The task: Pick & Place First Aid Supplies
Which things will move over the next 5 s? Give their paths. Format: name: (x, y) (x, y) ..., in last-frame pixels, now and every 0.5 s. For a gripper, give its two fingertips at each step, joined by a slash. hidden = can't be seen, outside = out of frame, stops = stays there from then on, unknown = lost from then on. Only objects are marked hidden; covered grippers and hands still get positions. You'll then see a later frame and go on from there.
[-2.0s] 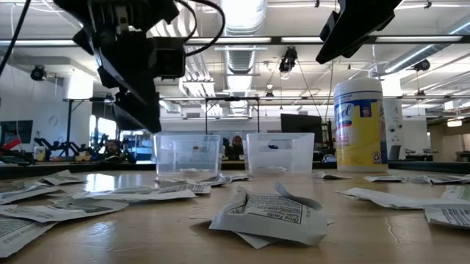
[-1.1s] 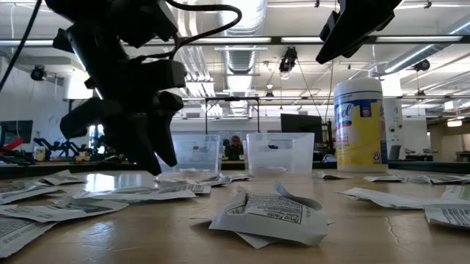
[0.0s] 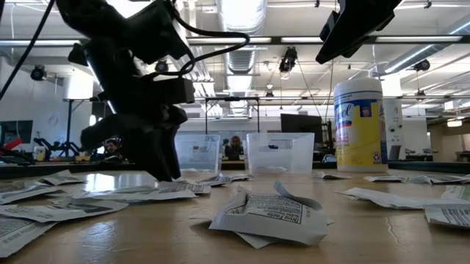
small white packet: (170, 181) (172, 181) (174, 152) (176, 116) (180, 90) (182, 128) (189, 146) (189, 170) stops
robot's left gripper: (163, 198)/(155, 205) (154, 205)/(153, 206) (161, 168)/(161, 168) (167, 107)/(167, 107) (175, 82)/(175, 82) (181, 123)/(181, 123) (186, 135)/(186, 135) (188, 135)/(186, 136) (189, 112)/(187, 112) (180, 82)/(176, 80) (190, 51)/(183, 47)
robot's right gripper: (321, 58)/(319, 61) (321, 58)/(319, 61) (322, 58)/(320, 61) (323, 57)/(321, 61) (322, 57)/(320, 60) (321, 56)/(319, 60) (322, 57)/(320, 60) (322, 57)/(320, 60) (346, 78)/(345, 80) (381, 90)/(379, 93) (404, 114)/(403, 115)

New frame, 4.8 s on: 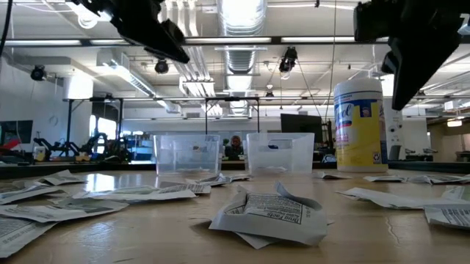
small printed wipe packet: (385, 179) (385, 179) (385, 179) (385, 179) (385, 179) (385, 179) (384, 179) (382, 178) (381, 178) (358, 147) (322, 96)
robot's left gripper: (185, 58)/(180, 53) (191, 58)/(185, 55) (192, 65)/(187, 63) (193, 64)/(188, 62) (190, 69)/(185, 67) stops
robot's right gripper: (401, 110)/(400, 112) (401, 115)/(401, 116) (398, 143)/(403, 144) (384, 146)/(392, 151) (391, 165)/(403, 170) (393, 169)/(405, 174) (391, 177)/(405, 183) (389, 180)/(401, 184) (400, 188)/(404, 189) (388, 171)/(388, 171) (338, 113)/(338, 114)

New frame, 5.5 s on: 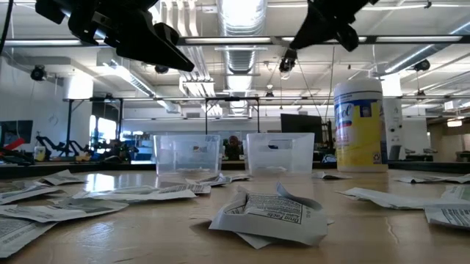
small printed wipe packet: (285, 44) (285, 58) (282, 97) (281, 127) (282, 139) (279, 166) stops
robot's left gripper: (190, 68)/(185, 67) (190, 68)/(185, 67) (190, 68)/(185, 67) (190, 69)/(185, 67) (188, 73)/(183, 71) (188, 72)/(183, 71) (183, 80)/(178, 78) (179, 90)/(175, 88) (151, 105)/(148, 87) (136, 123)/(141, 100) (126, 163)/(134, 143)
robot's right gripper: (291, 47)/(291, 47) (294, 65)/(294, 65) (285, 111)/(285, 111) (282, 132)/(282, 132) (286, 138)/(286, 138) (285, 138)/(289, 138) (280, 115)/(285, 117) (280, 90)/(283, 92) (286, 83)/(287, 86) stops

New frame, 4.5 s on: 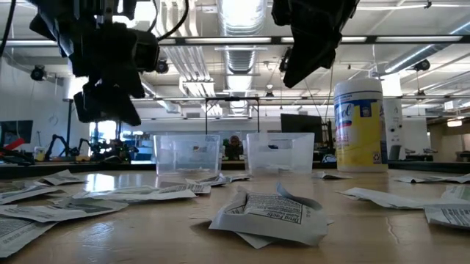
green and white gauze packet: (117, 194) (117, 194) (117, 194) (117, 194) (117, 194) (115, 194) (99, 195) (73, 196) (54, 193) (58, 187) (60, 191)
large white flat packet: (141, 195) (141, 195) (141, 195) (141, 195) (141, 195) (140, 195) (136, 195) (129, 195) (123, 194) stops
white packet with black text: (184, 189) (184, 189) (184, 189) (184, 189) (184, 189) (184, 189) (179, 189) (172, 190) (166, 190) stops
robot's left gripper: (136, 123)/(141, 100) (126, 163)/(134, 143) (127, 179)/(137, 162) (121, 194)/(131, 178) (110, 208)/(119, 194) (97, 232)/(106, 222) (98, 234)/(99, 233) (93, 216)/(93, 216) (81, 183)/(81, 183) (97, 150)/(97, 150) (93, 152)/(96, 145)
robot's right gripper: (287, 83)/(288, 86) (286, 83)/(288, 86) (286, 83)/(287, 85) (286, 83)/(287, 86) (286, 83)/(287, 85) (285, 83)/(286, 85) (285, 83)/(286, 85) (286, 83)/(287, 85) (290, 80)/(291, 83) (301, 79)/(301, 81) (305, 78)/(304, 81)

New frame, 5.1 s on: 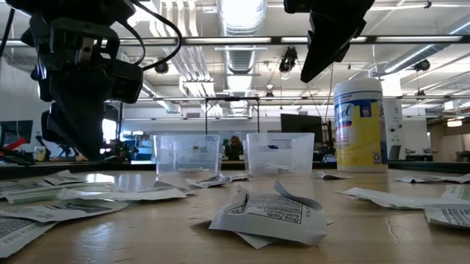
green and white gauze packet: (60, 192) (60, 192) (58, 192) (57, 192) (54, 194) (54, 194) (53, 194) (53, 194) (53, 194) (48, 197) (38, 199)
robot's left gripper: (93, 156)/(97, 146) (86, 178)/(94, 163) (84, 191)/(92, 176) (86, 187)/(89, 182) (88, 183)/(88, 183) (89, 152)/(89, 152) (89, 161)/(91, 154) (91, 181)/(98, 161) (80, 196)/(86, 177) (64, 207)/(67, 191) (58, 200)/(58, 200)

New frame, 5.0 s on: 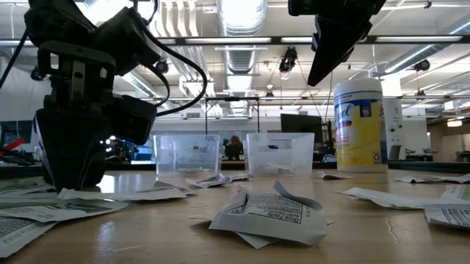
robot's left gripper: (58, 200)/(58, 200) (44, 186)/(44, 186) (48, 158)/(48, 158) (86, 155)/(85, 145) (110, 152)/(112, 120) (106, 183)/(114, 154) (100, 204)/(109, 176) (94, 204)/(100, 173) (106, 205)/(110, 186) (109, 197)/(109, 197) (109, 171)/(109, 169)
robot's right gripper: (312, 82)/(311, 84) (312, 82)/(312, 84) (309, 82)/(309, 84) (315, 98)/(314, 100) (311, 91)/(310, 93) (311, 90)/(310, 93) (310, 89)/(309, 92) (309, 89)/(308, 92) (306, 85)/(305, 88) (306, 85)/(305, 88) (302, 89)/(300, 91)

